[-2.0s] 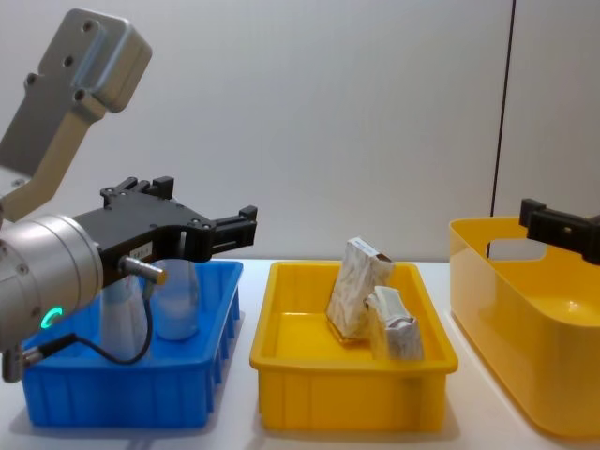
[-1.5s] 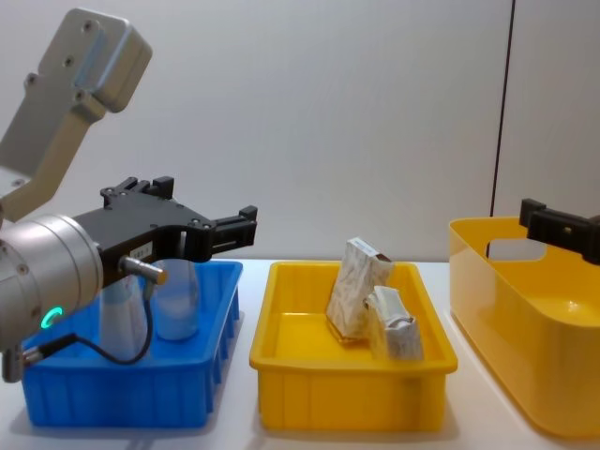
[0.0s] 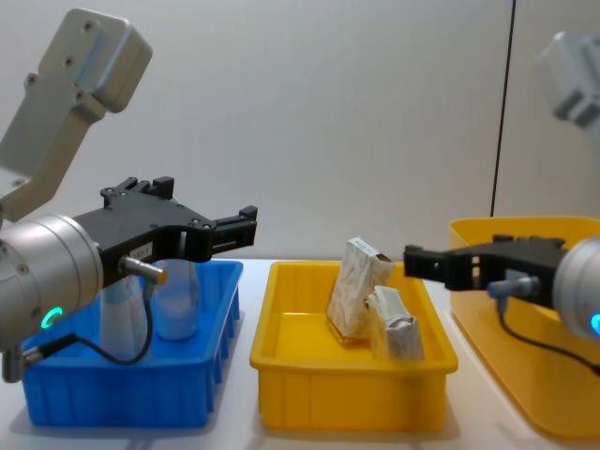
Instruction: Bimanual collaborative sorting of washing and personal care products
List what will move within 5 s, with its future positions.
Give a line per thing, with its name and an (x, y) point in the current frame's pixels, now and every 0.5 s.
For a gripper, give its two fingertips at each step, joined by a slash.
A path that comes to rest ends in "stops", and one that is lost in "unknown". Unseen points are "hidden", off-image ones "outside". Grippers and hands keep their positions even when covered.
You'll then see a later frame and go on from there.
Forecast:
small crumpled white carton: (395, 337) (395, 337) (394, 337) (393, 337) (392, 337) (392, 333) (393, 304) (400, 243) (462, 212) (537, 189) (558, 227)
right gripper: (412, 260)/(502, 245) (371, 294)/(460, 279) (340, 322)/(425, 307) (348, 326)/(415, 313) (356, 329)/(404, 320) (362, 328)/(400, 320) (362, 300)/(400, 292) (374, 236)/(414, 227) (437, 202)/(478, 194) (512, 177)/(553, 170) (532, 209)/(574, 204)

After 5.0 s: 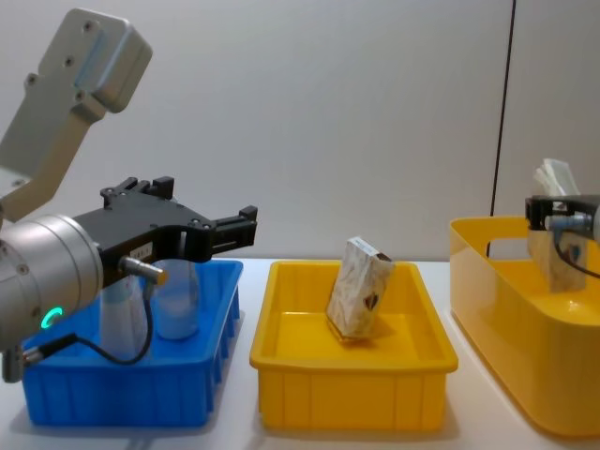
small crumpled white carton: (558, 227) (576, 303) hidden hidden hidden hidden hidden hidden hidden hidden hidden
light blue and white tube: (125, 303) (125, 303) (125, 303) (125, 303) (125, 303) (125, 303) (125, 303) (125, 303) (125, 303) (127, 303) (132, 292)
left gripper: (165, 188)/(249, 223) (165, 188)/(249, 223) (165, 188)/(249, 223) (160, 187)/(244, 223) (128, 189)/(216, 223) (87, 203)/(178, 234) (82, 231)/(171, 259) (77, 258)/(164, 284) (83, 278)/(160, 301) (105, 287)/(155, 300) (121, 279)/(154, 287)
right gripper: (532, 209)/(574, 204) (523, 221)/(589, 216) (511, 215)/(595, 209) (502, 205)/(594, 197) (499, 199)/(592, 192) stops

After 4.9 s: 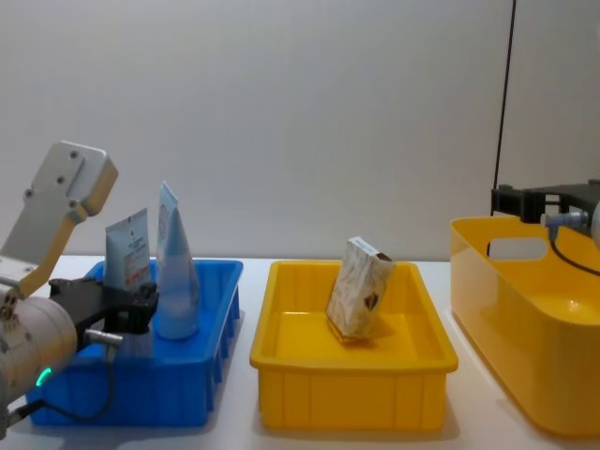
light blue and white tube: (129, 303) (143, 249) (169, 173) (240, 118) (336, 109) (370, 105) (387, 104) (393, 103) stops
left gripper: (118, 291)/(151, 298) (132, 233)/(164, 241) (157, 157)/(190, 165) (227, 101)/(262, 112) (323, 90)/(361, 100) (358, 87)/(396, 97) (374, 85)/(414, 95) (379, 85)/(419, 95) stops
right gripper: (498, 199)/(592, 190) (498, 199)/(592, 190) (498, 199)/(592, 190) (498, 199)/(592, 190) (498, 199)/(592, 190) (492, 200)/(586, 190) (469, 205)/(559, 189) (436, 213)/(517, 187) (406, 215)/(482, 182) (381, 208)/(457, 172) (357, 202)/(432, 162)

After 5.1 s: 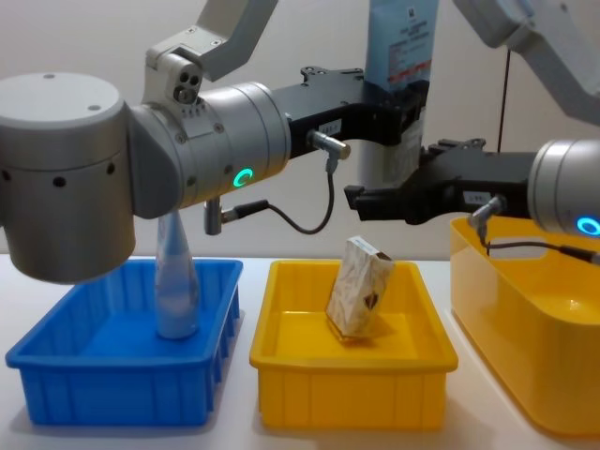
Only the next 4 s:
light blue and white tube: (396, 102) (388, 113) (390, 110) (425, 112) (471, 128) (525, 153) (578, 178) (594, 230) (583, 302)
left gripper: (382, 84)/(423, 95) (378, 82)/(427, 96) (368, 75)/(444, 105) (366, 73)/(448, 108) stops
right gripper: (352, 201)/(427, 160) (344, 197)/(381, 176) (345, 191)/(382, 172) (378, 190)/(415, 171) (428, 202)/(463, 185) (488, 222)/(520, 209) (548, 242)/(577, 232) (571, 253)/(598, 243) (569, 258)/(598, 244)

